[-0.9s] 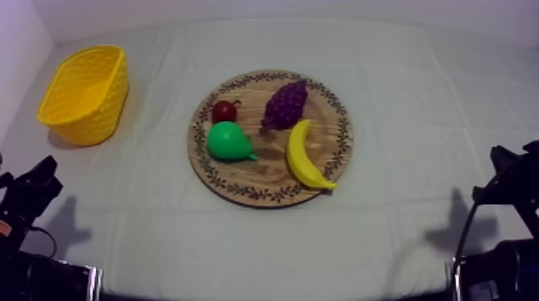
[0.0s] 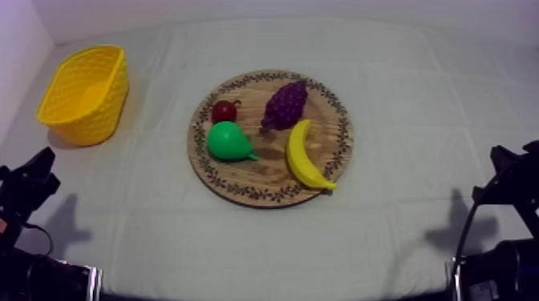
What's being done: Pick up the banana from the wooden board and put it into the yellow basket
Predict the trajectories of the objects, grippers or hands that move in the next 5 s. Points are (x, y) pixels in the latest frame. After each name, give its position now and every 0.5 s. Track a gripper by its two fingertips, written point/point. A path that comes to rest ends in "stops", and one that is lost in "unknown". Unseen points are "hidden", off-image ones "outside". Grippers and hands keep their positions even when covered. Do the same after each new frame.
robot's left gripper: (52, 153)/(52, 153) (45, 96)/(45, 96) (79, 22)/(79, 22) (195, 30)/(195, 30) (236, 104)/(238, 103) (236, 134)/(249, 132) (234, 143)/(276, 139) (239, 152)/(280, 148) (262, 153)/(301, 153) (286, 152)/(321, 153) (290, 156)/(312, 156)

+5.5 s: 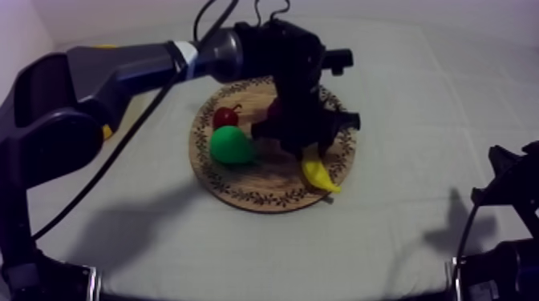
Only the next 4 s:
yellow banana: (316, 161) (261, 101) (142, 61) (67, 82) (69, 98) hidden hidden hidden hidden
robot's left gripper: (294, 154)/(317, 154) (251, 106)/(274, 102) (122, 66)/(142, 57) (54, 92)/(70, 81) (59, 108)/(75, 97) (70, 113)/(87, 102) (72, 76)/(75, 75) (31, 49)/(31, 49) (17, 110)/(18, 110)

